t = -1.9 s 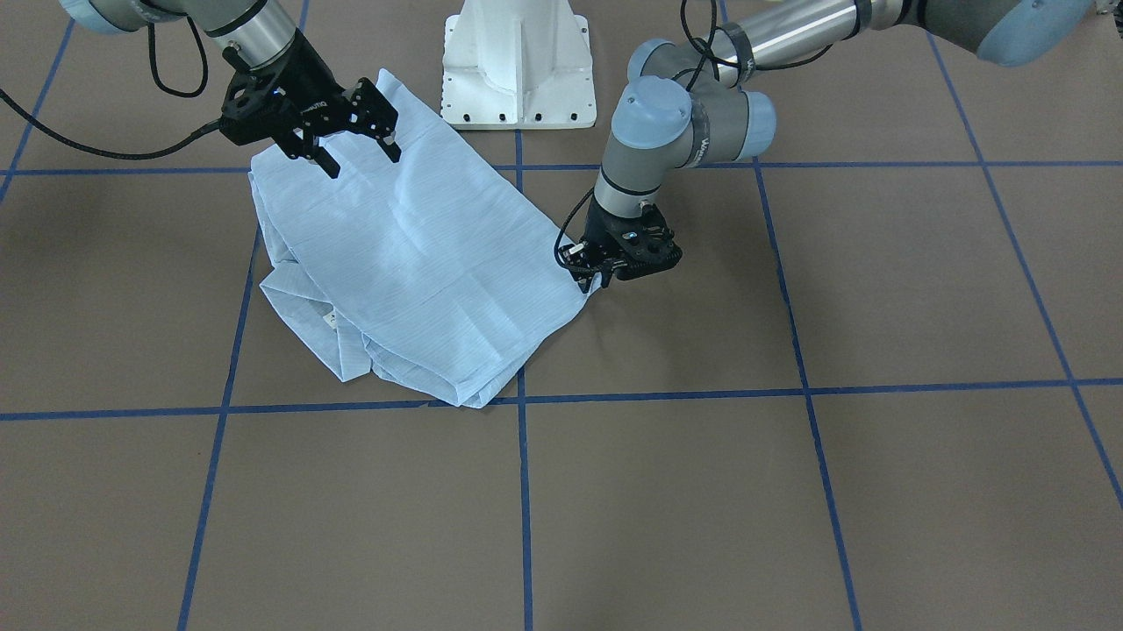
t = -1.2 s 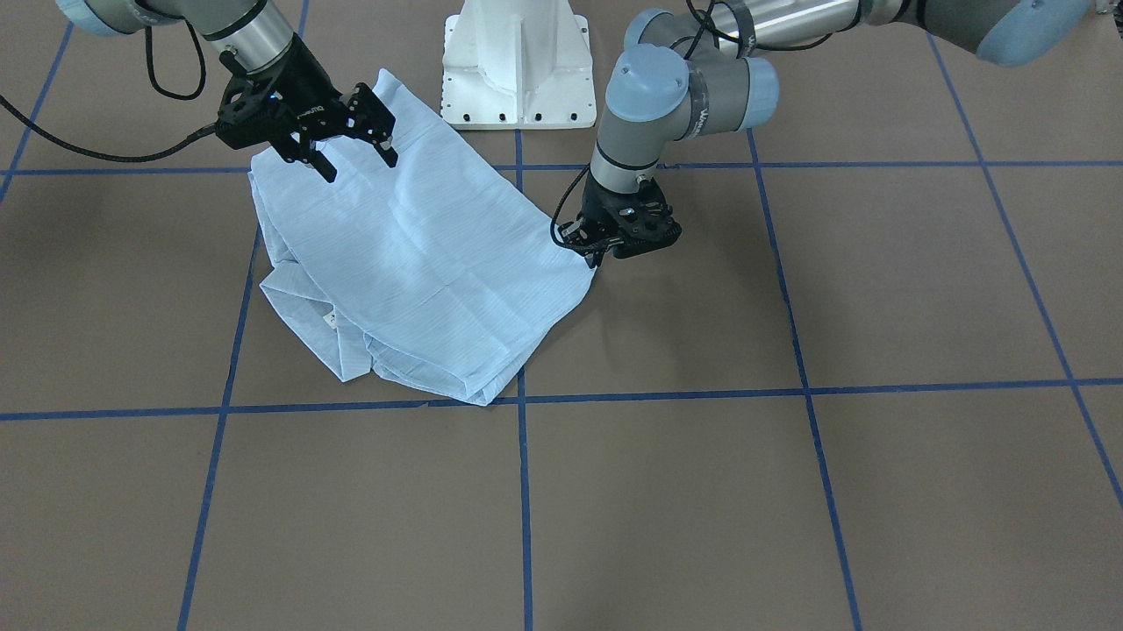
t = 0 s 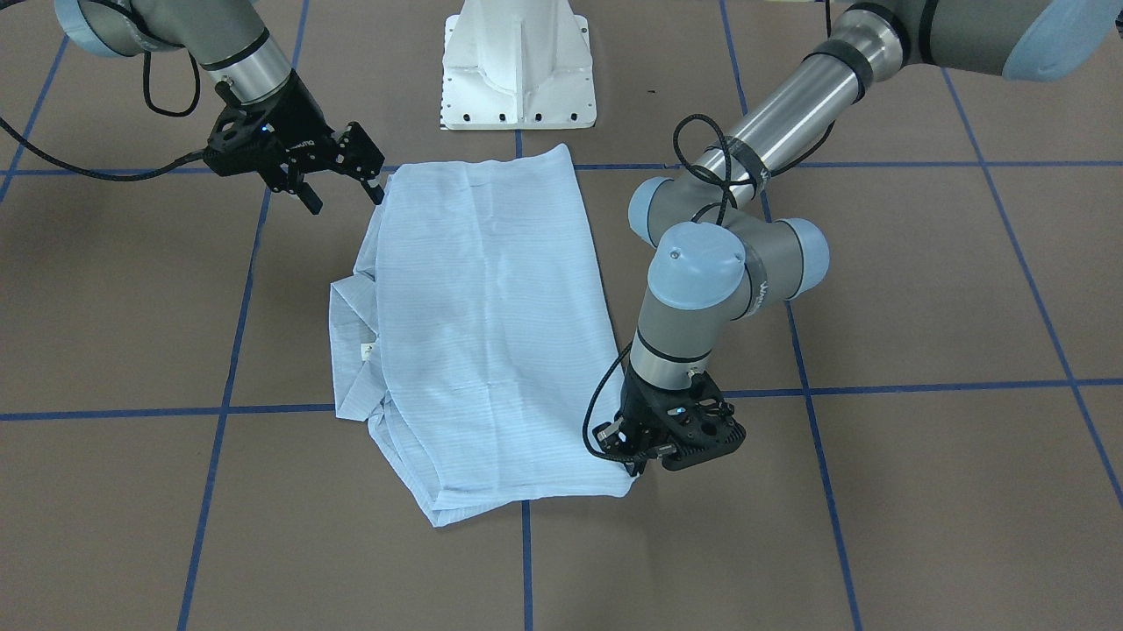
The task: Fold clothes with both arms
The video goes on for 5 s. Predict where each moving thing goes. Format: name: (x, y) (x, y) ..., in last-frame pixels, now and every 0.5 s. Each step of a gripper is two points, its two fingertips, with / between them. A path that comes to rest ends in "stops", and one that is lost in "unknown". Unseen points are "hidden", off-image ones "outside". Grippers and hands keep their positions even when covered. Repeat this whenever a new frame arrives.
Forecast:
light blue shirt: (483, 335) (502, 357) (514, 372) stops
robot's left gripper: (643, 500)/(642, 500) (654, 524)/(643, 525) (710, 457)/(646, 465) (716, 306)/(660, 307) (645, 206)/(598, 212) (617, 180)/(576, 186) (611, 187)/(575, 194) (588, 188)/(587, 188) (584, 185)/(583, 185) stops
robot's right gripper: (376, 209)/(318, 217) (377, 217)/(319, 224) (389, 229)/(332, 234) (390, 229)/(333, 235) (392, 226)/(334, 232) (394, 224)/(337, 230) (393, 224)/(336, 230) (392, 225)/(335, 231) (421, 212)/(367, 211) (465, 213)/(413, 200) (469, 230)/(419, 213)

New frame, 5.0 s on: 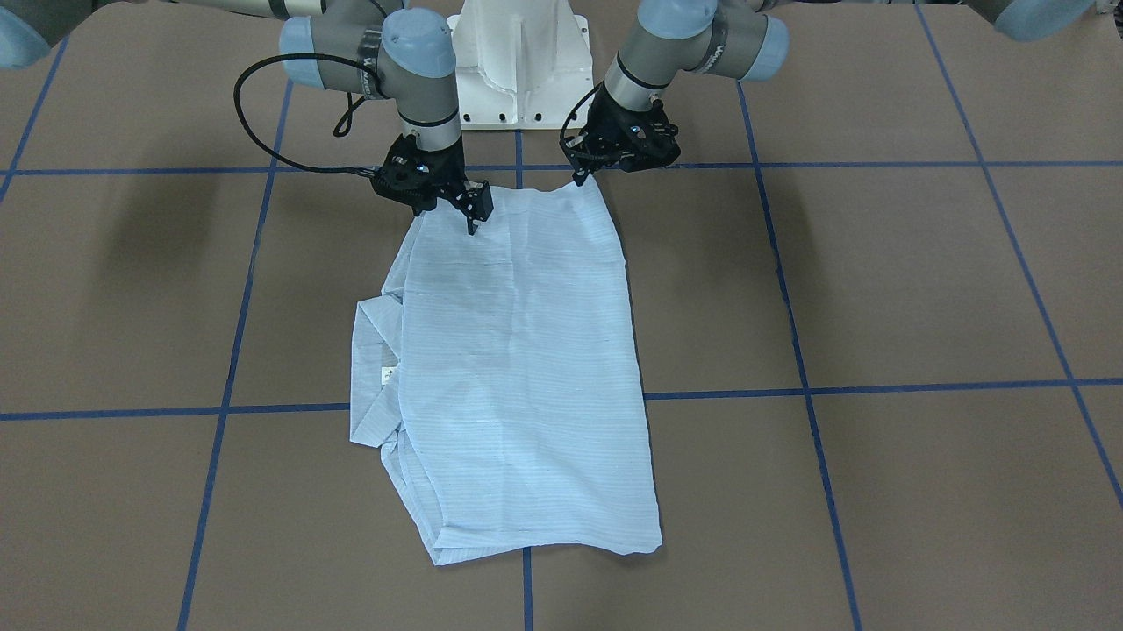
light blue shirt: (514, 372) (514, 372) (514, 372) (514, 372) (514, 372) (514, 371) (514, 356) (513, 340) (512, 325) (515, 297) (518, 285)
robot's left gripper: (578, 183)/(577, 184) (578, 184)/(577, 184) (578, 185)/(578, 185) (579, 185)/(578, 186) (579, 185)/(578, 186) (579, 185)/(578, 185) (579, 186)/(578, 186) (576, 179)/(576, 179) (575, 124)/(574, 124) (576, 68)/(575, 68) (583, 118)/(582, 118)
robot's right gripper: (469, 230)/(420, 213) (465, 228)/(416, 211) (464, 223)/(415, 206) (469, 214)/(419, 198) (468, 213)/(424, 198) (464, 212)/(433, 203) (451, 209)/(450, 209) (456, 196)/(455, 195) (457, 152)/(455, 152) (467, 98)/(466, 98) (460, 179)/(459, 179)

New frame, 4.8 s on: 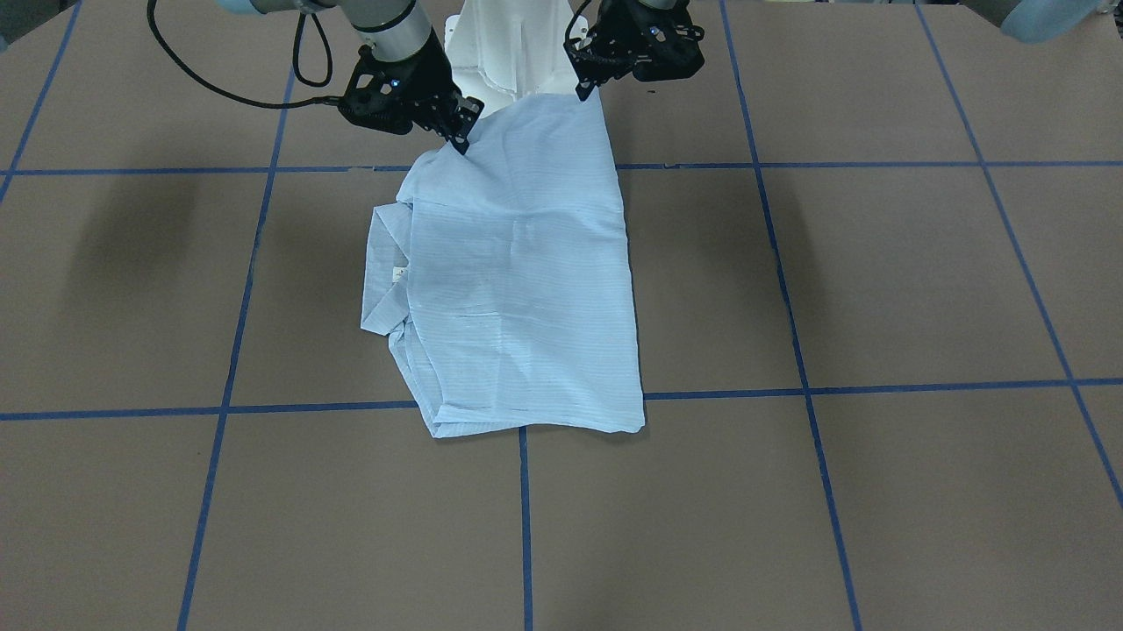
light blue shirt: (518, 277) (518, 302) (519, 328) (519, 335) (519, 338) (519, 340) (516, 340) (516, 340) (516, 340) (516, 346) (515, 349)
robot's left gripper: (581, 90)/(580, 91) (585, 186)/(584, 186) (602, 283)/(601, 284) (610, 338)/(610, 339) (623, 355)/(615, 359) (654, 348)/(608, 370) (694, 353)/(648, 377) (769, 355)/(721, 373) (791, 358)/(744, 377) (797, 357)/(750, 376) (860, 373)/(807, 385)
robot's right gripper: (461, 148)/(460, 148) (461, 238)/(460, 238) (463, 305)/(462, 304) (474, 369)/(473, 369) (466, 383)/(465, 383) (473, 399)/(443, 388) (500, 383)/(441, 366) (547, 347)/(485, 344) (549, 408)/(486, 410) (546, 476)/(477, 481) (464, 483)/(384, 491)

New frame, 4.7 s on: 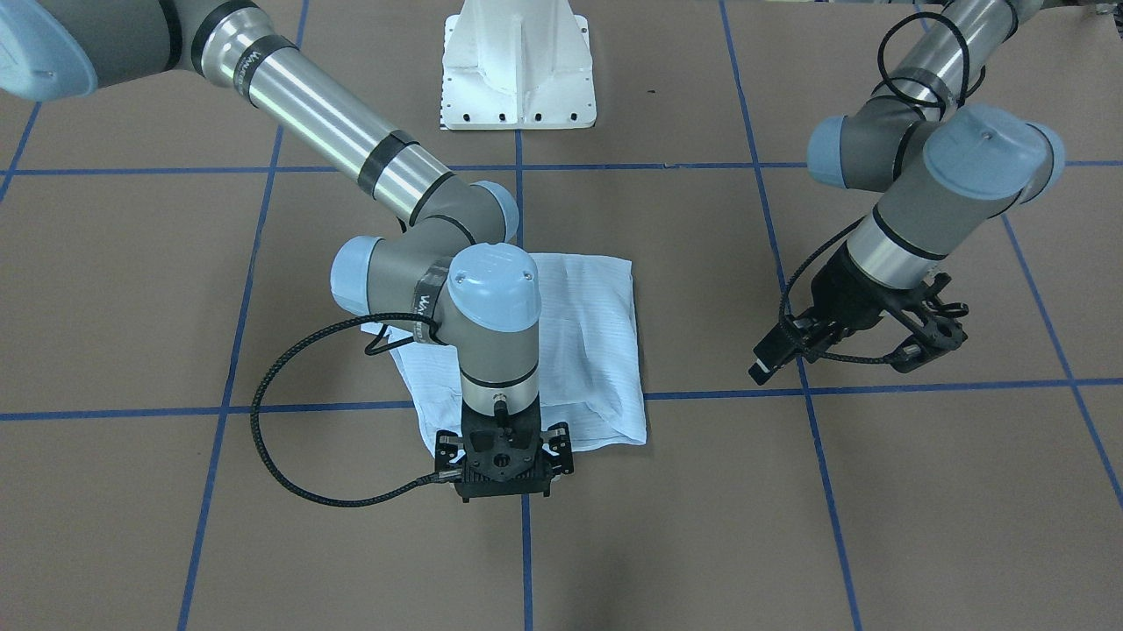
robot's left gripper: (802, 358)/(755, 377) (948, 384)/(887, 390) outside/(1109, 358) outside outside outside outside stops
robot's right gripper: (540, 487)/(468, 493) (360, 484)/(272, 494) (22, 458)/outside outside outside outside outside outside stops

